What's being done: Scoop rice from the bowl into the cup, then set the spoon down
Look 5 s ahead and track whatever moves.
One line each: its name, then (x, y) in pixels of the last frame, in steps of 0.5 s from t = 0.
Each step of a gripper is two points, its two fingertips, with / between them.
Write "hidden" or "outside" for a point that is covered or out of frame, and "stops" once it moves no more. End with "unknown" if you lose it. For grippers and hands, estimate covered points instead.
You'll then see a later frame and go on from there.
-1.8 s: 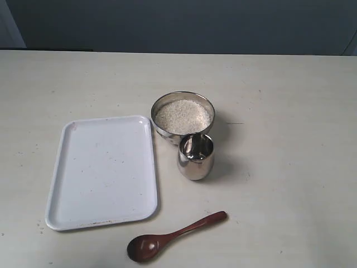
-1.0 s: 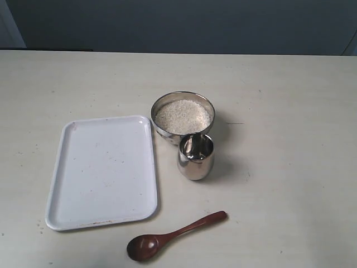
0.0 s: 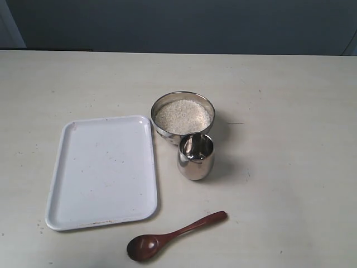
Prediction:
dark red wooden spoon: (173, 236) (173, 236) (173, 236) (173, 236) (173, 236) (173, 236) (173, 236) (174, 233) (186, 196) (205, 137) (211, 99)
robot's right gripper: outside (333, 43)/(333, 43) (218, 142)/(218, 141) (235, 219)/(235, 219) (198, 237)/(198, 207) (203, 236)/(199, 208) (202, 240)/(197, 213) (201, 243)/(197, 218) (214, 239)/(211, 228) (246, 127)/(245, 116) (247, 80)/(246, 70)

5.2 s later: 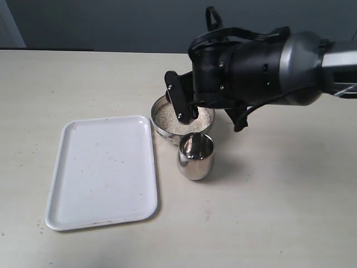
dark red wooden spoon: (205, 96) (216, 100) (208, 110) (204, 111) (205, 112) (206, 113) (207, 111) (209, 106) (212, 108) (216, 109) (225, 127)
robot's right gripper: (233, 85)/(231, 76) (242, 90)/(240, 82) (230, 98)/(227, 91) (226, 99)/(222, 92) (227, 97)/(224, 90) (226, 107)/(224, 100) (229, 112)/(227, 105) (227, 101)/(225, 94) (237, 117)/(237, 109) (243, 122)/(243, 113) (249, 141)/(250, 132)

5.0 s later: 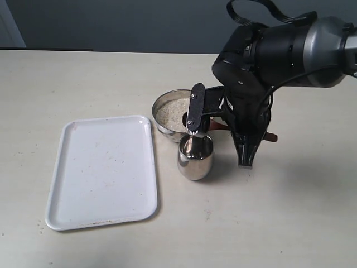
dark red wooden spoon: (225, 127) (223, 127) (223, 130) (224, 135) (226, 133) (229, 128) (226, 125) (221, 126) (202, 106) (121, 90) (98, 130)
robot's right gripper: (249, 141)/(250, 132) (246, 143)/(246, 134) (256, 144)/(256, 135) (254, 144)/(254, 134) (256, 135)/(256, 125) (253, 130)/(253, 121) (250, 123)/(250, 115) (244, 124)/(245, 115) (221, 116)/(225, 107) (129, 122)/(136, 114) (104, 157)/(112, 150)

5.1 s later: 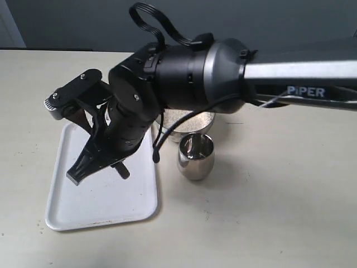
dark red wooden spoon: (94, 138) (97, 155) (103, 168) (104, 171) (104, 171) (106, 173) (109, 174) stops
robot's right gripper: (104, 161)/(111, 154) (108, 190)/(115, 184) (115, 197)/(122, 191) (113, 197)/(120, 191) (113, 194)/(120, 188) (109, 198)/(130, 180) (108, 160)/(109, 160) (118, 38)/(118, 37) outside outside outside

